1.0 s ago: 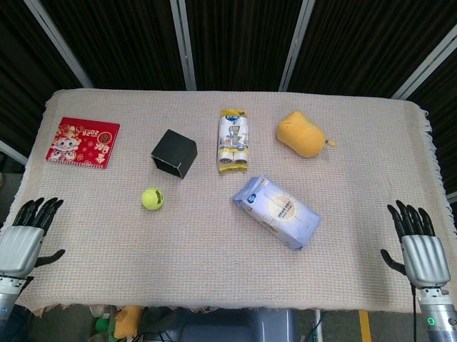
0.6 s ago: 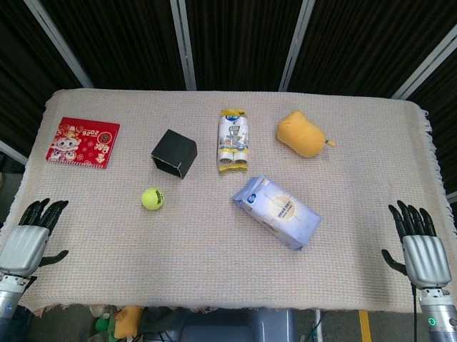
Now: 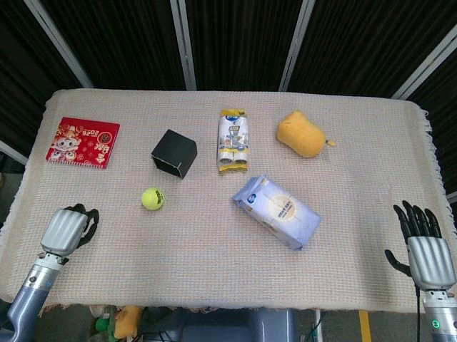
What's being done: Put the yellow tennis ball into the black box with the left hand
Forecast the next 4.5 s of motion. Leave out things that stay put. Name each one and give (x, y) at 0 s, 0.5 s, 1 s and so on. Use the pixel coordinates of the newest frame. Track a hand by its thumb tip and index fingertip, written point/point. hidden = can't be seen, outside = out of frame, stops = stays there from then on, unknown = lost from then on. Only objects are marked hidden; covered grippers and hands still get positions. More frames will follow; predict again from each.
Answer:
yellow tennis ball: (152, 199) (152, 199) (152, 199) (155, 195) (159, 187) (164, 176) (168, 164) hidden hidden hidden
left robot hand: (95, 224)/(94, 212) (119, 224)/(121, 212) (134, 222)/(136, 209) (142, 218)/(146, 208) (149, 210)/(155, 201) (154, 199)/(161, 188) (159, 190)/(166, 172) (163, 191)/(172, 166) (147, 213)/(159, 177) (102, 238)/(107, 191)
right robot hand: (387, 251)/(395, 206) (389, 251)/(398, 206) (391, 250)/(401, 205) (392, 250)/(403, 205) (394, 250)/(404, 204) (395, 249)/(406, 204) (395, 249)/(408, 204) (398, 249)/(410, 204) (396, 250)/(408, 204) (392, 250)/(403, 204)

